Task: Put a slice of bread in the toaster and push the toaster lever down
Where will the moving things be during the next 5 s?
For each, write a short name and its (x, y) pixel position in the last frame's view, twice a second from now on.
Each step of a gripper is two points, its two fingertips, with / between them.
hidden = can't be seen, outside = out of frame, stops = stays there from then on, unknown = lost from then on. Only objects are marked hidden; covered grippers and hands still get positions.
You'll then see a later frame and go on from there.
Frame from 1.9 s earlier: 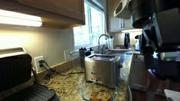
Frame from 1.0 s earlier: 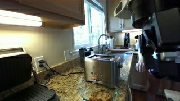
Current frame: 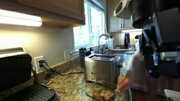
gripper: (150, 69)/(167, 76) (150, 69)/(167, 76) (150, 69)/(167, 76) (150, 69)/(167, 76) (149, 69)/(166, 76) (150, 69)/(167, 76) (145, 69)/(159, 75) (137, 71)/(144, 78) (130, 73)/(132, 81) (129, 73)/(130, 81) (125, 75)/(124, 83)

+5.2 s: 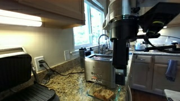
gripper: (123, 76)/(120, 85) (120, 78)/(116, 87) (119, 79)/(114, 88) (116, 81)/(109, 89) (113, 85)/(104, 94) (112, 86)/(103, 95) (112, 86)/(103, 96) (109, 88)/(100, 98) (103, 86)/(95, 96) (103, 86)/(95, 96) (104, 87)/(97, 98)

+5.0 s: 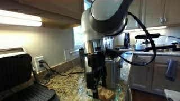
gripper: (104, 87)/(97, 98) (105, 89)/(97, 100) (103, 92)/outside (99, 91)/(91, 100) (99, 90)/(90, 100) (99, 90)/(91, 99) (99, 92)/(92, 99) (97, 95)/(95, 97) (97, 94)/(96, 95) (97, 93)/(96, 95) (98, 92)/(96, 94)

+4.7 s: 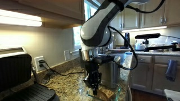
top bread slice: (101, 95) (101, 94) (101, 94) (101, 90) (100, 84) (99, 78) (97, 74) (96, 71) (95, 66) (95, 64) (95, 61)
gripper: (97, 93)/(96, 95) (98, 91)/(97, 92) (99, 89)/(97, 90) (99, 84)/(97, 85) (98, 77)/(97, 78) (97, 72)/(96, 73) (96, 68)/(94, 68) (94, 66)/(93, 66) (94, 61)/(92, 61) (94, 58)/(92, 58) (95, 56)/(93, 56)

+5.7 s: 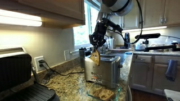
top bread slice: (95, 57) (96, 54) (97, 53) (98, 51) (98, 50) (99, 51) (102, 52) (103, 52) (101, 52) (101, 52) (100, 53)
gripper: (95, 52)/(93, 52) (95, 49)/(94, 48) (97, 48)/(95, 48) (98, 47)/(97, 47) (98, 46)/(96, 45) (99, 46)/(98, 46) (102, 47)/(100, 47) (102, 47)/(100, 47) (100, 47)/(99, 47) (100, 48)/(98, 48) (99, 49)/(97, 49)

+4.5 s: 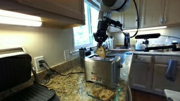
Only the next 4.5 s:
gripper: (100, 48)/(98, 48) (99, 49)/(98, 49) (99, 49)/(96, 49) (100, 48)/(94, 48) (101, 47)/(93, 47) (101, 48)/(93, 49) (101, 50)/(93, 51) (105, 51)/(97, 52) (106, 50)/(98, 51) (110, 52)/(101, 53)

